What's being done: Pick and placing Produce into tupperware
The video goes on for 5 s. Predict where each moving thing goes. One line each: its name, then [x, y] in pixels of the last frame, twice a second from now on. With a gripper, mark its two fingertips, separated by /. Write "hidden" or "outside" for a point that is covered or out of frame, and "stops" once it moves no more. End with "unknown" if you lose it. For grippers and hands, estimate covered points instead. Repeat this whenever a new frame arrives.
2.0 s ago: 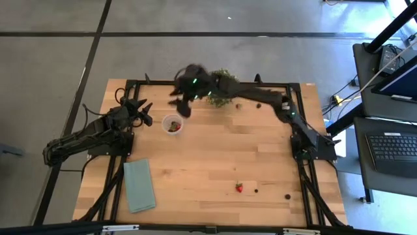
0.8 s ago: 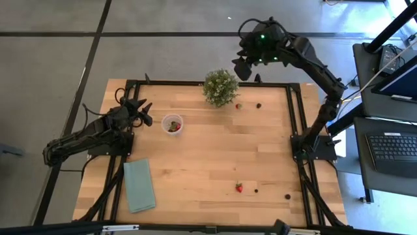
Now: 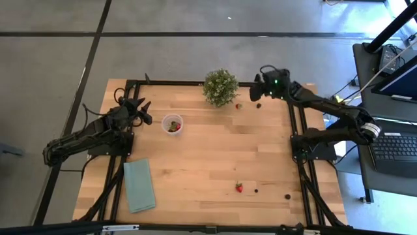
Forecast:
robot's right gripper: [251, 86]/[257, 84] [257, 90]/[263, 91] [257, 91]/[263, 92] [257, 92]/[263, 92] [256, 92]/[262, 92] [256, 95]/[263, 95] [256, 96]/[264, 95] [257, 101]/[267, 101] [252, 106]/[262, 105] stops

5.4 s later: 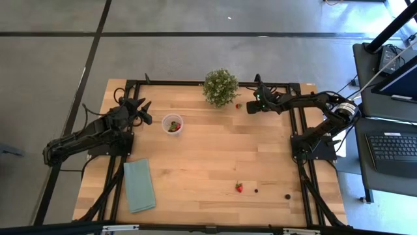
dark blackberry: hidden hidden [234, 79] [197, 88] hidden hidden hidden [170, 129] stops
robot's right gripper: [257, 109]/[261, 108] [254, 105]/[258, 105] [238, 82]/[241, 81] [198, 85]/[200, 81] [172, 117]/[173, 113] [173, 126]/[174, 123] [174, 120]/[175, 116] [173, 123]/[175, 117] [172, 112]/[175, 103] [208, 93]/[212, 83] [231, 83]/[237, 73]

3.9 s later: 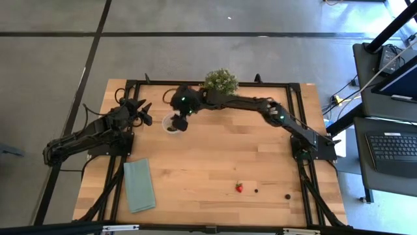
robot's right gripper: [171, 118]/[174, 109] [200, 96]/[204, 86] [226, 83]/[232, 74] [240, 92]/[246, 83] [240, 109]/[246, 102] stops

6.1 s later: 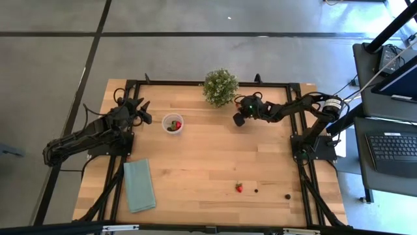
robot's right gripper: [238, 109]/[238, 109] [238, 109]/[238, 109] [238, 111]/[239, 109] [238, 113]/[242, 109] [238, 111]/[243, 106] [239, 108]/[245, 103] [239, 106]/[245, 101] [241, 103]/[245, 99] [243, 100]/[247, 97] stops

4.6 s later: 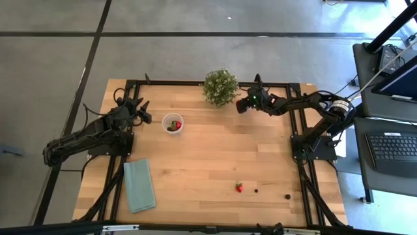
red strawberry: [238, 104] hidden hidden hidden hidden hidden [223, 114] [192, 117] [180, 120] [174, 122] [174, 123]
robot's right gripper: [242, 99]/[247, 97] [241, 100]/[245, 99] [240, 100]/[245, 99] [240, 101]/[245, 101] [242, 101]/[243, 101] [240, 103]/[240, 103] [224, 111]/[224, 111] [195, 111]/[195, 111] [174, 119]/[174, 119] [175, 119]/[175, 119] [173, 123]/[175, 120]

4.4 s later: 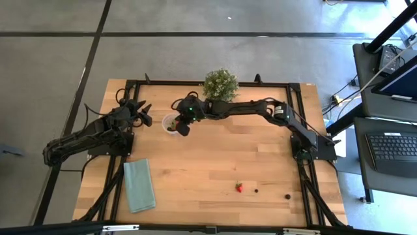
robot's right gripper: [175, 119]/[175, 119] [174, 121]/[175, 119] [174, 125]/[175, 116] [205, 140]/[206, 129] [230, 172]/[233, 163] [235, 190]/[236, 179] [236, 193]/[238, 184] [238, 193]/[239, 186] [240, 198]/[241, 190] stops

